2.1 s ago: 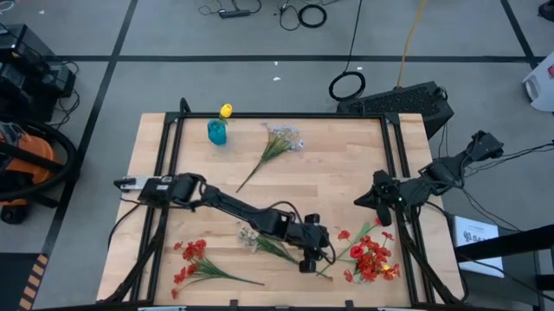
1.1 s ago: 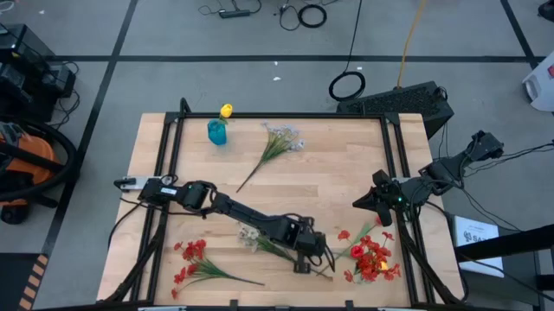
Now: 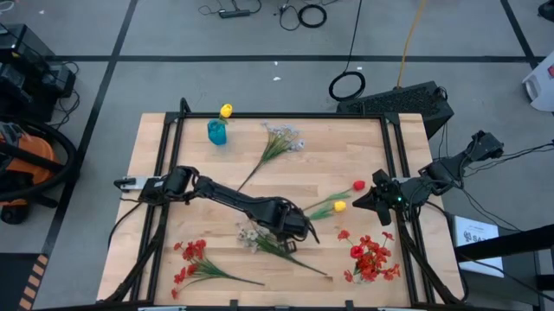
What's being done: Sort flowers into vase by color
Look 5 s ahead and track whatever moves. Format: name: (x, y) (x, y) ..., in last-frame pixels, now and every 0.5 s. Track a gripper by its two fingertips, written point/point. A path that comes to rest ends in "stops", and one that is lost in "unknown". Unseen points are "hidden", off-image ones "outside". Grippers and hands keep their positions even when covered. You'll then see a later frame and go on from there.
yellow tulip: (318, 215) (318, 215) (318, 215) (316, 216) (299, 180) (247, 139) (189, 89) (189, 77) (193, 80) (198, 82) (203, 88)
robot's left gripper: (287, 227)/(288, 232) (305, 218)/(307, 225) (303, 217)/(306, 224) (300, 218)/(300, 218) (289, 185)/(289, 185) (253, 150)/(253, 150) (203, 100)/(203, 100) (206, 87)/(206, 87) (202, 96)/(202, 96) (205, 93)/(205, 93) (213, 98)/(214, 99)
robot's right gripper: (352, 204)/(352, 204) (352, 204)/(352, 204) (352, 204)/(352, 204) (352, 203)/(352, 203) (351, 201)/(351, 201) (349, 193)/(349, 193) (349, 190)/(349, 190) (349, 190)/(349, 190) (349, 183)/(349, 183) (350, 180)/(350, 180) (350, 179)/(350, 179)

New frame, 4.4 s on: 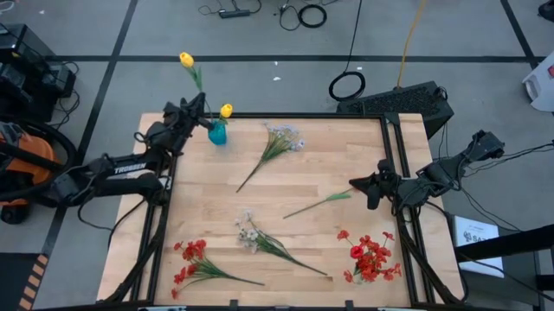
yellow tulip: (197, 80) (202, 87) (207, 94) (212, 100) (216, 97) (221, 97) stops
robot's left gripper: (204, 93)/(204, 93) (212, 97)/(213, 98) (216, 104)/(217, 105) (214, 111)/(215, 112) (210, 112)/(218, 115) (197, 103)/(207, 107) (198, 127)/(204, 128) (226, 155)/(228, 155) (256, 164)/(257, 165) (259, 171)/(260, 172) (260, 158)/(265, 162)
robot's right gripper: (349, 182)/(349, 182) (350, 179)/(350, 179) (350, 177)/(350, 177) (350, 177)/(350, 177) (350, 176)/(350, 176) (352, 168)/(352, 168) (349, 171)/(349, 171) (346, 183)/(346, 183) stops

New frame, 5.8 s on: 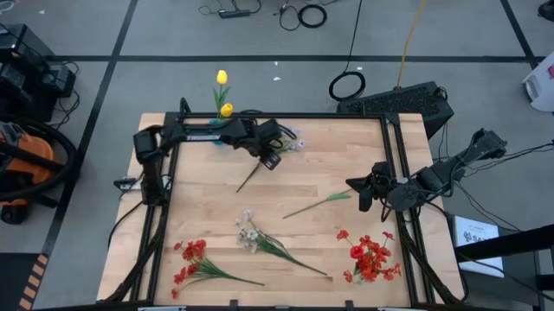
pale blue flower bunch: (276, 147) (276, 147) (276, 148) (286, 160) (274, 117) (228, 94) (168, 69) (190, 70) (198, 73) (205, 74) (211, 78)
robot's left gripper: (263, 151)/(269, 156) (260, 158)/(265, 163) (262, 161)/(265, 164) (273, 171)/(273, 172) (263, 141)/(263, 141) (236, 122)/(236, 122) (194, 97)/(194, 97) (201, 97)/(202, 97) (208, 99)/(209, 99) (209, 93)/(209, 93) (213, 97)/(213, 97)

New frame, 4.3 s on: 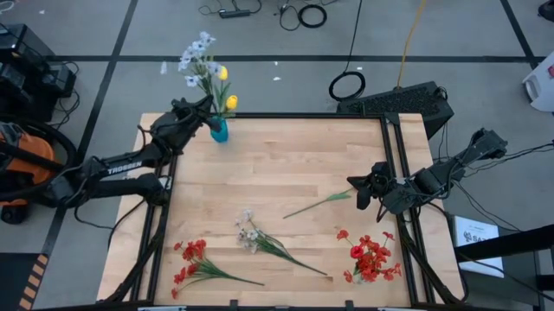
pale blue flower bunch: (203, 72) (209, 76) (215, 81) (217, 86) (216, 90) stops
robot's left gripper: (212, 95)/(213, 95) (208, 93)/(208, 94) (217, 101)/(217, 101) (216, 103)/(220, 105) (216, 110)/(221, 113) (212, 119)/(216, 122) (225, 142)/(227, 144) (236, 168)/(236, 168) (238, 173)/(238, 174) (238, 174)/(238, 175) (239, 180)/(239, 181)
robot's right gripper: (348, 179)/(348, 179) (348, 176)/(348, 176) (348, 176)/(348, 176) (348, 176)/(348, 176) (348, 176)/(348, 176) (348, 176)/(348, 176) (348, 176)/(348, 176) (340, 175)/(340, 175) (331, 176)/(331, 176) (341, 174)/(341, 174) (349, 191)/(350, 192)

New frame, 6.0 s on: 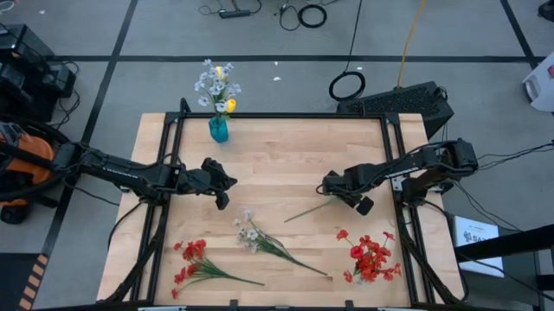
red tulip: (332, 200) (344, 189) (356, 179) (366, 172) (371, 184) (377, 211) (379, 239) (381, 266) (380, 283) (374, 281) (373, 281)
robot's left gripper: (237, 181)/(238, 182) (237, 181)/(238, 182) (241, 183)/(241, 184) (241, 189)/(241, 190) (241, 189)/(241, 190) (241, 189)/(241, 190) (241, 189)/(241, 190) (241, 190)/(241, 191) (240, 196)/(240, 197) stops
robot's right gripper: (339, 196)/(344, 200) (339, 184)/(339, 184) (339, 170)/(339, 169) (365, 164)/(365, 164) (368, 181)/(368, 181) (377, 214)/(377, 214) (375, 243)/(375, 243) (379, 267)/(379, 267) (376, 284)/(376, 284) (371, 280)/(371, 280) (369, 281)/(369, 279)

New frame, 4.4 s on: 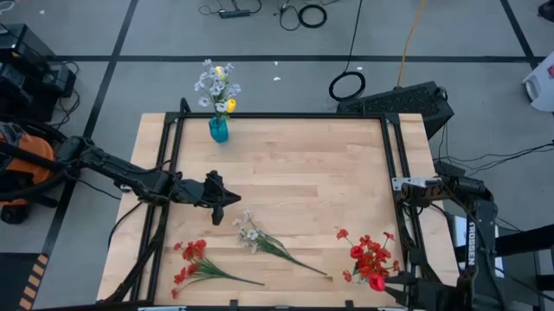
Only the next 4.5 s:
robot's right gripper: (372, 281)/(372, 281) (369, 281)/(369, 280) (374, 282)/(376, 274) (392, 279)/(394, 271) (397, 248)/(397, 246) (363, 196)/(363, 196) (305, 186)/(305, 186) (306, 192)/(306, 192) (316, 201)/(316, 201) (317, 200)/(317, 200)

